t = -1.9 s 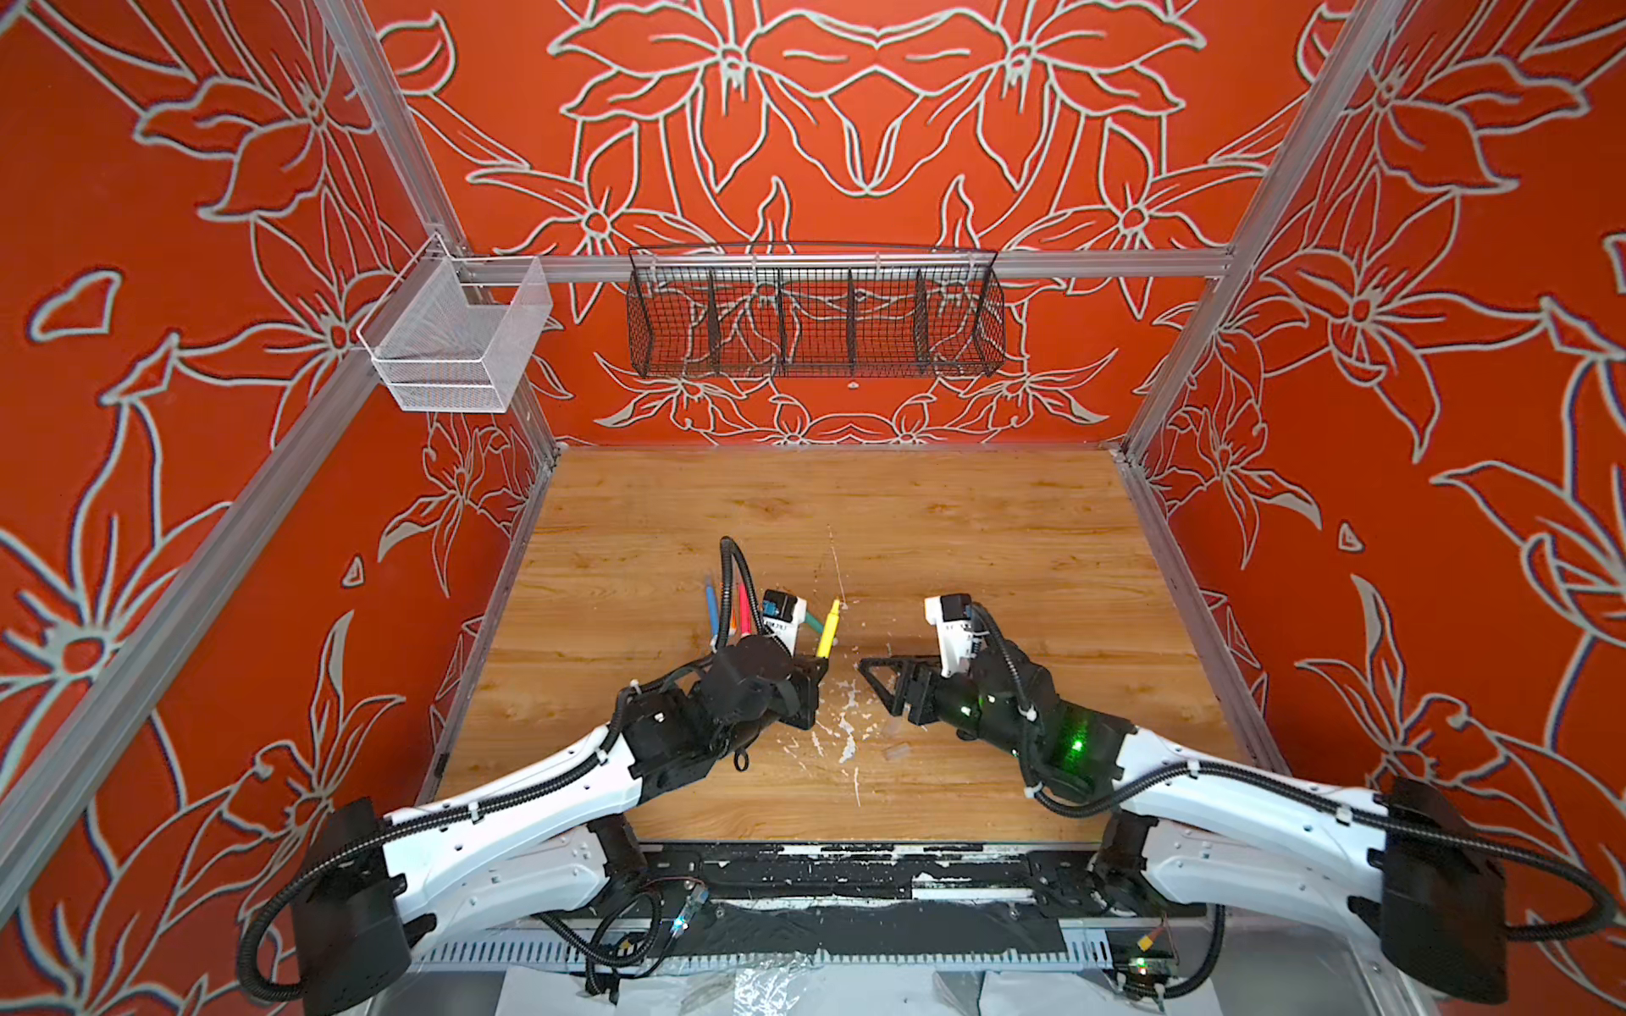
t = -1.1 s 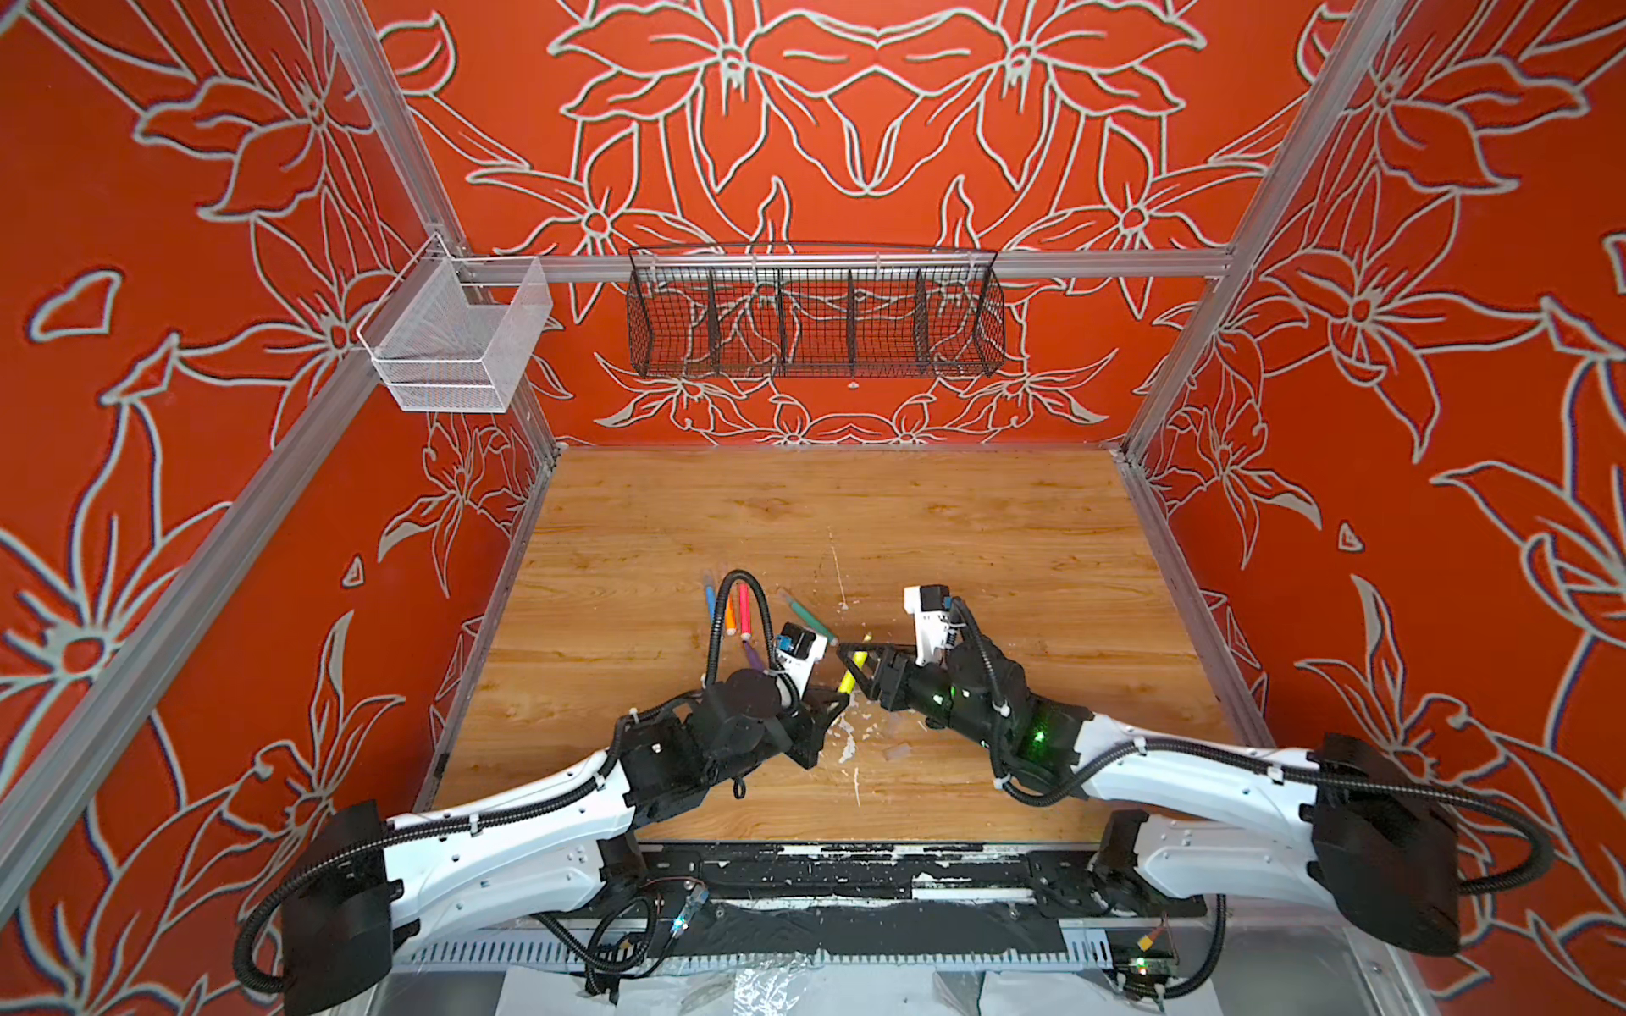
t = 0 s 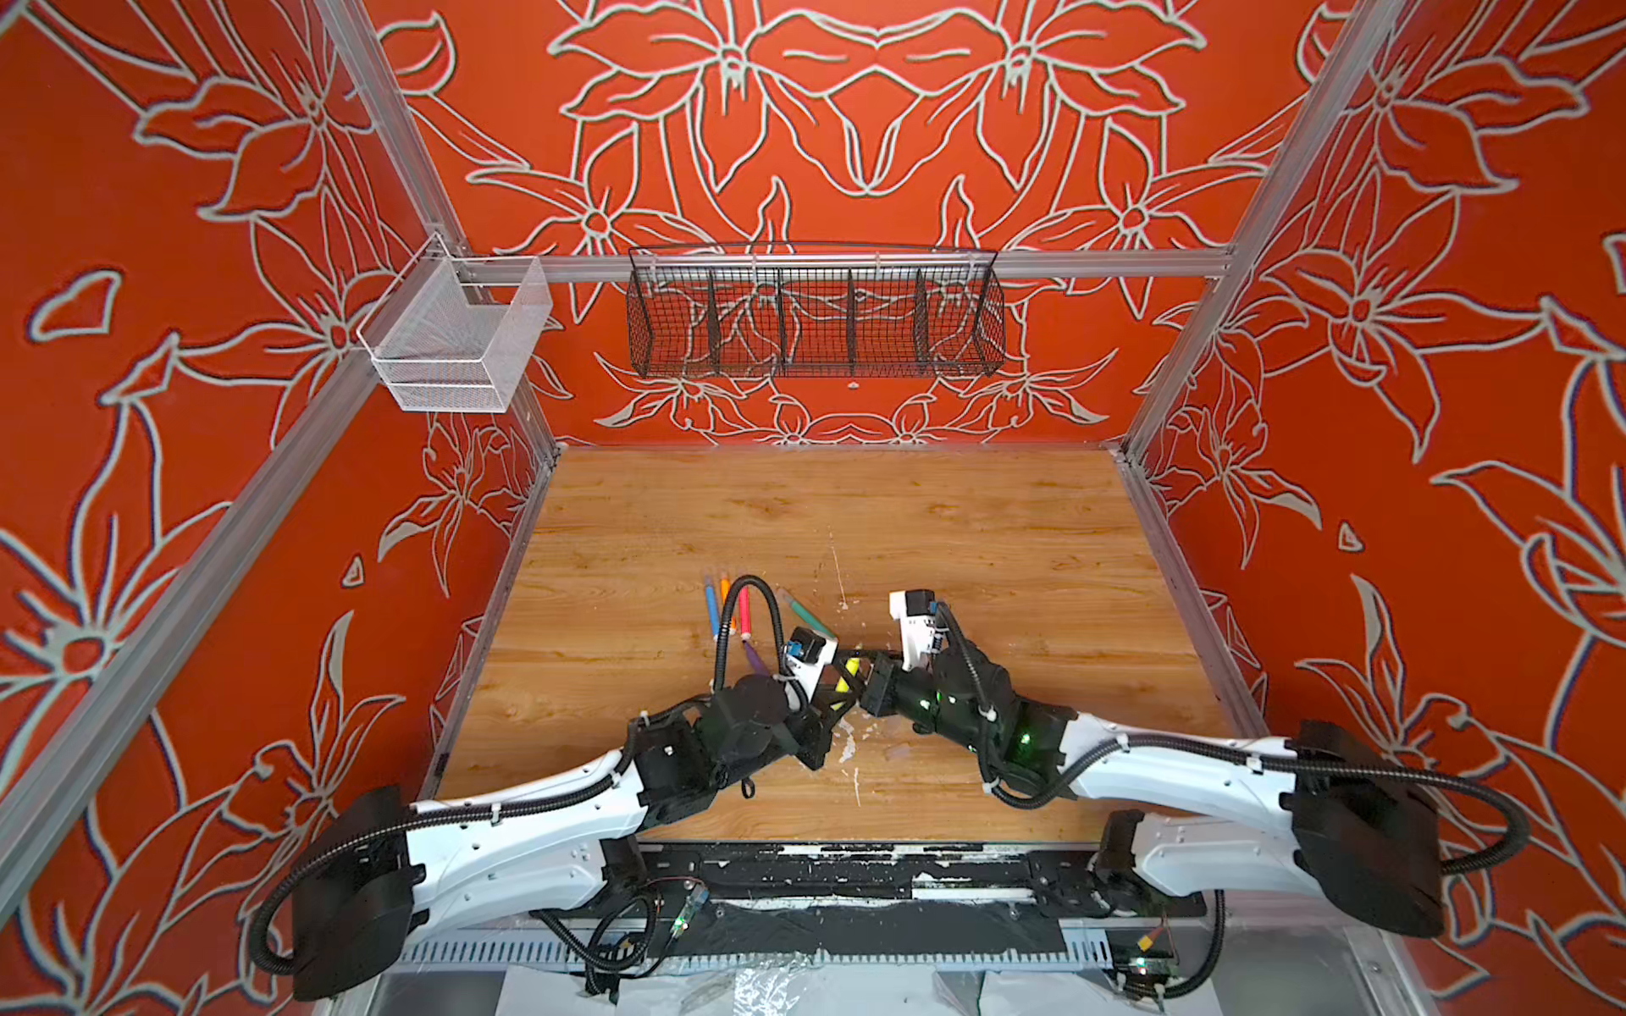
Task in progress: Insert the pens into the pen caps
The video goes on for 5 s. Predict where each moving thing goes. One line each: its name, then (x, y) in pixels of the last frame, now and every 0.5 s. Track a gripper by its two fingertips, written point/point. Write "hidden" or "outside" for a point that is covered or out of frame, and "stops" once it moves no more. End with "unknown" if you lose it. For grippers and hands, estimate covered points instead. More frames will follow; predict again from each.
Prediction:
yellow pen: (846, 676) (770, 584) (748, 606) (752, 607) (752, 607) (750, 605) (749, 605) (749, 605) (749, 605) (758, 608) (783, 618)
robot's left gripper: (848, 694)/(849, 695) (774, 605)/(779, 605) (748, 624)/(753, 624) (753, 622)/(758, 622) (754, 622)/(759, 623) (752, 621)/(758, 621) (752, 620)/(757, 620) (752, 619)/(757, 620) (752, 619)/(757, 619) (757, 620)/(762, 620) (783, 627)/(788, 628)
robot's right gripper: (830, 657)/(836, 657) (871, 661)/(893, 662) (895, 725)/(929, 724) (873, 741)/(913, 734) (886, 753)/(927, 744) (913, 766)/(949, 758) (911, 763)/(945, 757) (901, 751)/(919, 748) (902, 747)/(919, 745) (907, 739)/(916, 739) (935, 706)/(944, 707)

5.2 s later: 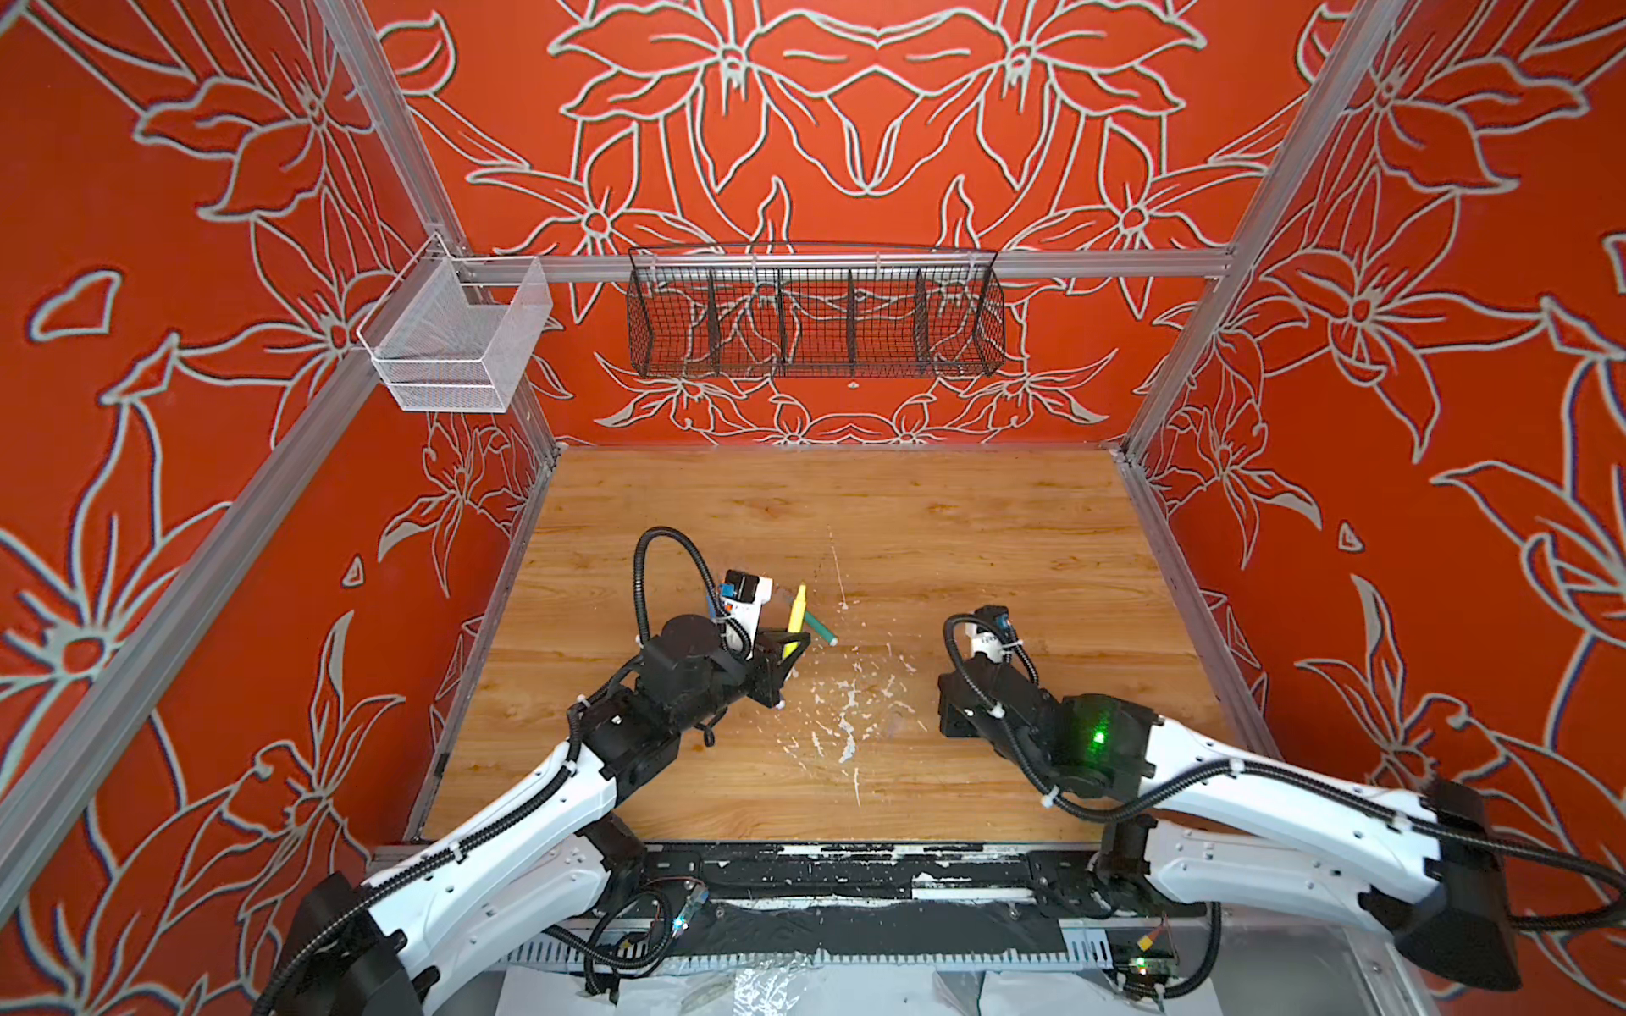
yellow pen: (793, 622) (819, 634) stops
clear pen cap: hidden (917, 607) (886, 598) (847, 585) stops
robot's left gripper: (801, 636)/(806, 638) (829, 652)/(832, 655) stops
robot's right gripper: (941, 680)/(951, 680) (929, 615)/(937, 615) (877, 596)/(885, 596) (847, 577)/(854, 577) stops

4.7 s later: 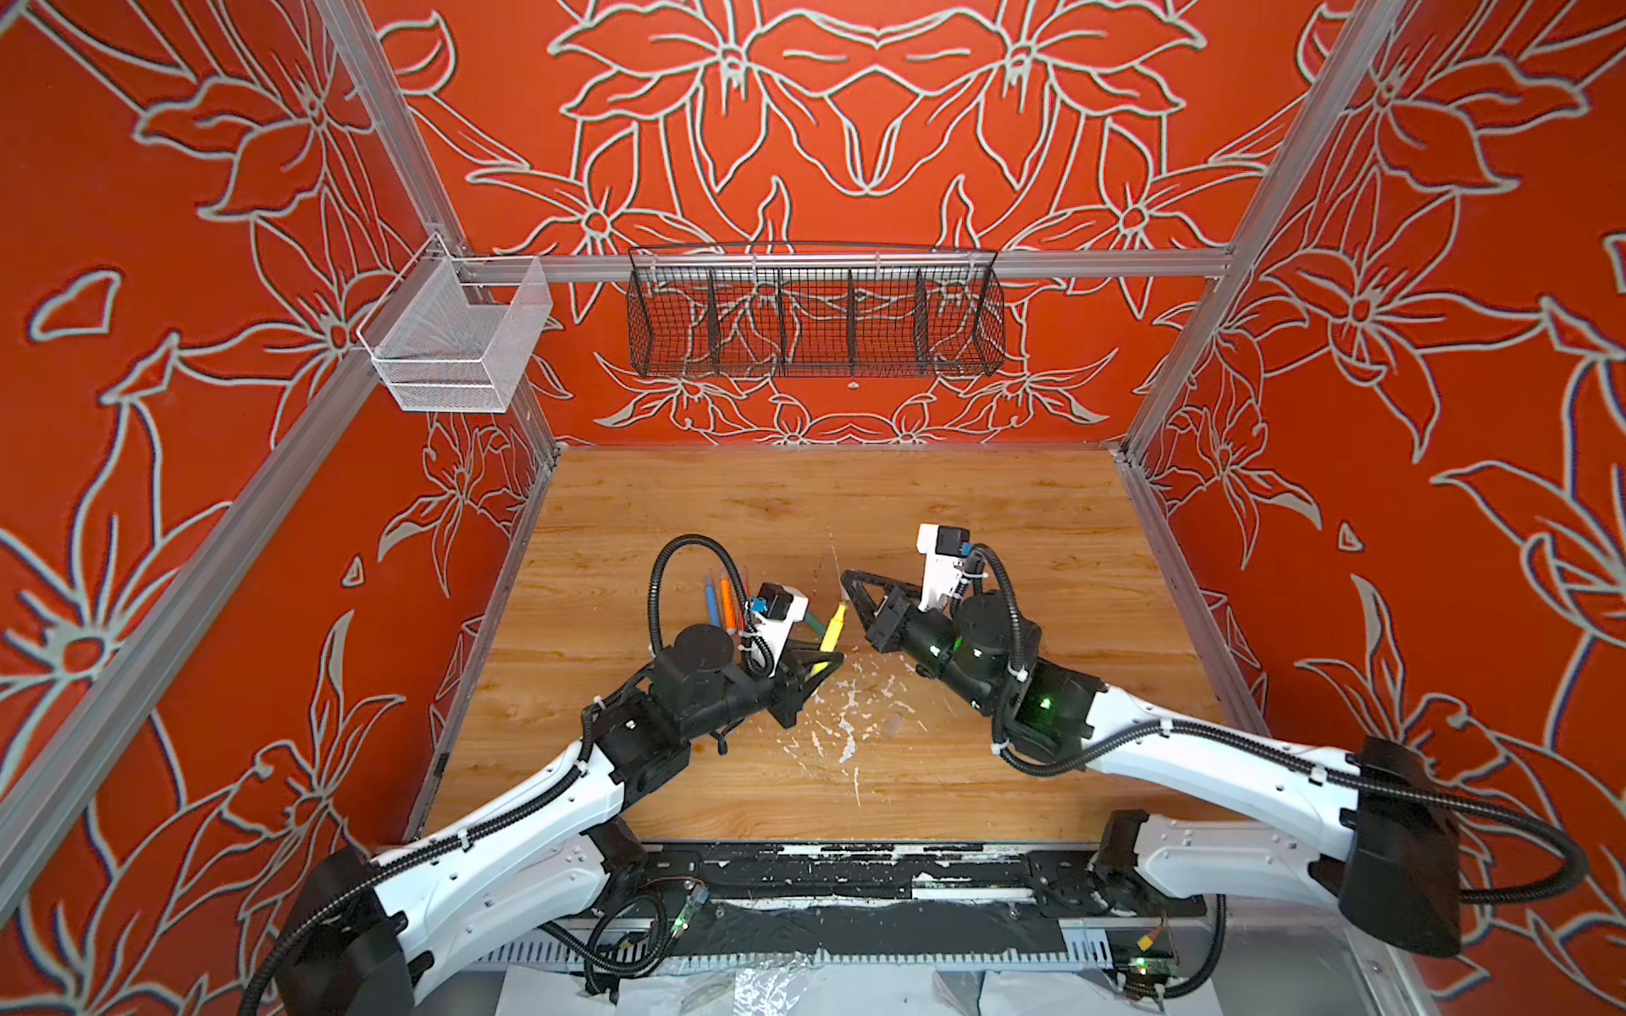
yellow pen: (831, 638) (830, 638) (829, 642) (832, 652) (828, 657) (826, 643) (826, 640) (828, 646) (838, 643) (818, 627) (781, 613)
clear pen cap: (844, 579) (843, 582) (839, 597) (843, 612) (841, 619) (839, 605) (837, 602) (836, 608) (848, 605) (824, 588) (780, 576)
robot's left gripper: (835, 654)/(839, 657) (834, 653)/(838, 656) (832, 656)/(836, 659) (837, 667)/(841, 670) (830, 667)/(834, 670) (831, 657)/(835, 660) (833, 658)/(837, 662) (830, 657)/(834, 660) (849, 646)/(853, 650) (851, 650)/(855, 653) (784, 634)/(789, 635)
robot's right gripper: (844, 576)/(849, 577) (843, 576)/(848, 576) (836, 596)/(841, 596) (839, 615)/(845, 615) (829, 634)/(840, 633) (850, 614)/(872, 612) (814, 591)/(832, 588) (819, 598)/(826, 596) (837, 592)/(843, 592) (844, 598)/(851, 598) (938, 611)/(967, 611)

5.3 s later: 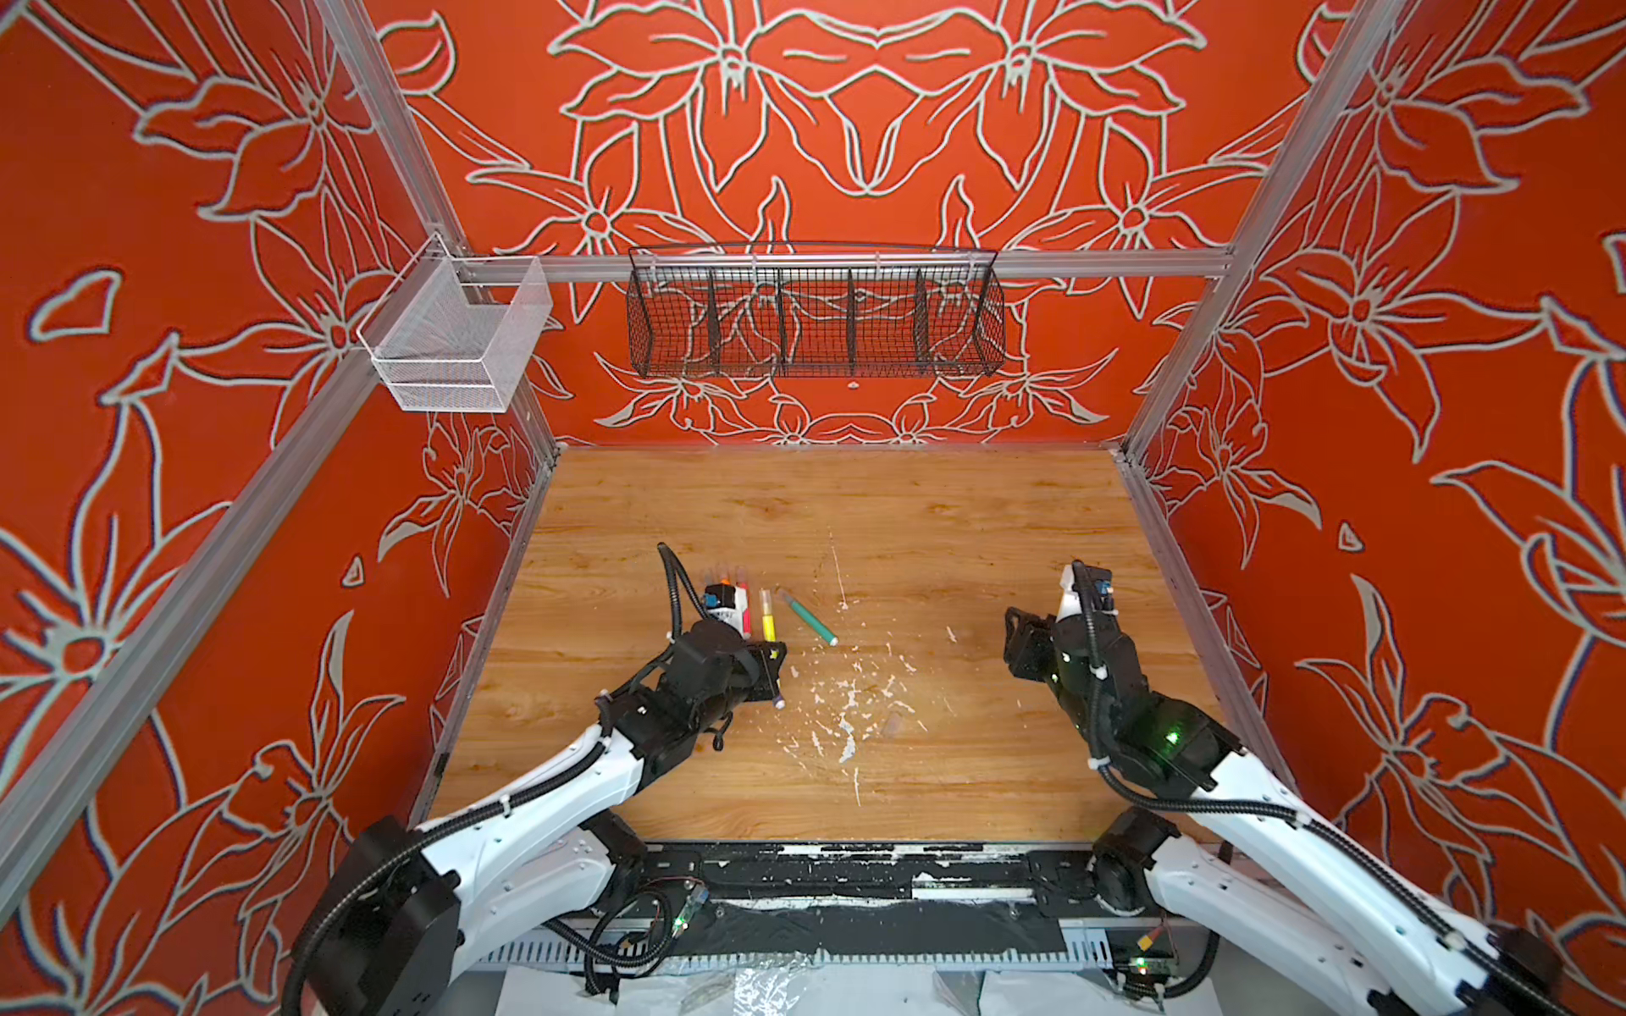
purple pen: (762, 673) (762, 673) (762, 673) hidden hidden hidden hidden hidden (814, 654) (861, 685) (869, 700)
robot's left gripper: (775, 649)/(780, 648) (784, 645)/(789, 643) (787, 647)/(793, 645) (768, 655)/(794, 647) (743, 697)/(769, 689) (749, 695)/(775, 687) (763, 681)/(768, 680) (757, 679)/(761, 678) (809, 675)/(813, 676) (851, 702)/(856, 705) (866, 708)/(870, 711)
robot's right gripper: (1010, 611)/(1046, 618) (1052, 628)/(1087, 640) (1050, 624)/(1084, 636) (1047, 623)/(1081, 634) (1046, 624)/(1080, 635) (1043, 625)/(1077, 636) (1043, 626)/(1076, 637) (1043, 626)/(1076, 637) (969, 626)/(997, 632) (890, 651)/(912, 653) (860, 670)/(875, 670)

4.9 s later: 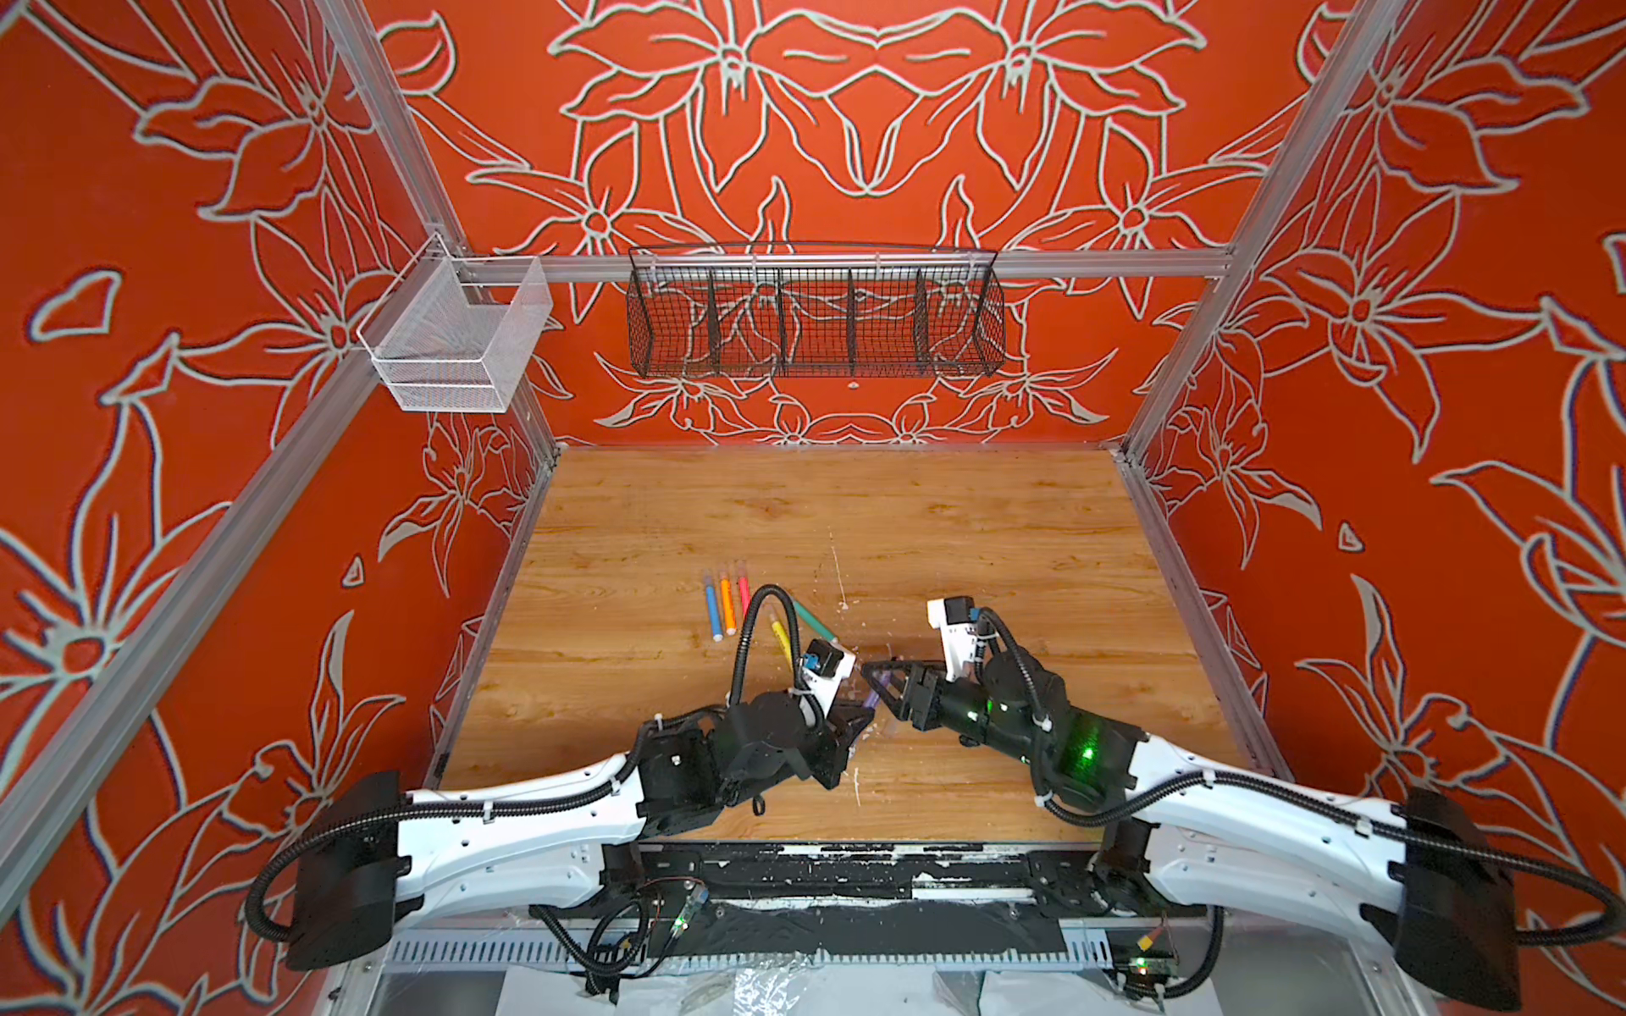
purple pen: (869, 701) (869, 694) (869, 686) (867, 684) (863, 685) (853, 678) (821, 643) (788, 609) stops
robot's left gripper: (865, 708)/(869, 711) (864, 711)/(868, 715) (859, 704)/(863, 707) (857, 702)/(864, 707) (856, 699)/(870, 710) (864, 702)/(869, 706) (807, 621)/(813, 622) (786, 641)/(792, 642) (783, 620)/(789, 621) stops
robot's right gripper: (863, 668)/(880, 668) (857, 669)/(868, 669) (853, 676)/(864, 675) (848, 677)/(854, 676) (840, 680)/(846, 680) (842, 678)/(848, 678) (905, 675)/(928, 674) (899, 718)/(934, 714) (881, 722)/(918, 716) (877, 724)/(912, 718) (894, 729)/(920, 725)

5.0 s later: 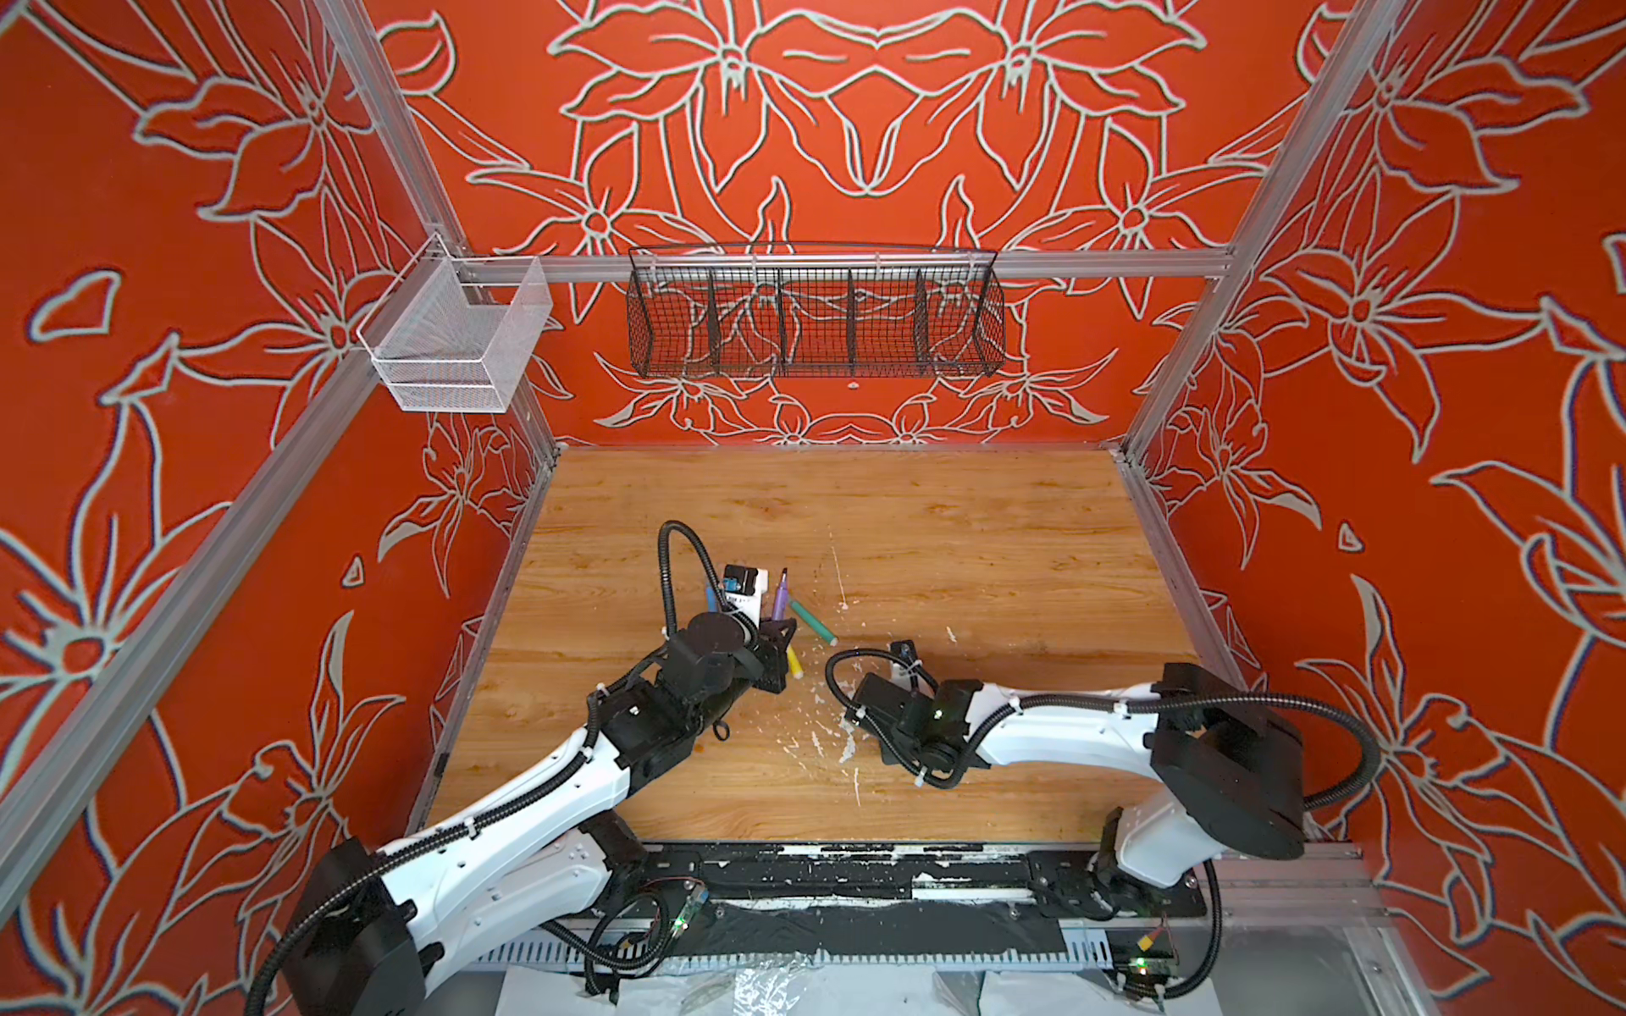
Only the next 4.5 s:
purple pen: (780, 605) (783, 605) (783, 605) (783, 606) (796, 640) (816, 670) (833, 677) (850, 684) stops
robot's left gripper: (784, 621)/(789, 622) (785, 622)/(791, 623) (786, 622)/(791, 624) (785, 626)/(791, 628) (797, 659)/(802, 660) (851, 707)/(855, 710) (867, 710)/(872, 714) (865, 703)/(870, 707) stops
robot's right gripper: (894, 728)/(920, 725) (892, 725)/(911, 722) (892, 724)/(904, 723) (906, 728)/(915, 727) (904, 657)/(913, 657) (897, 611)/(904, 612) (860, 616)/(865, 616) (861, 621)/(867, 622) stops

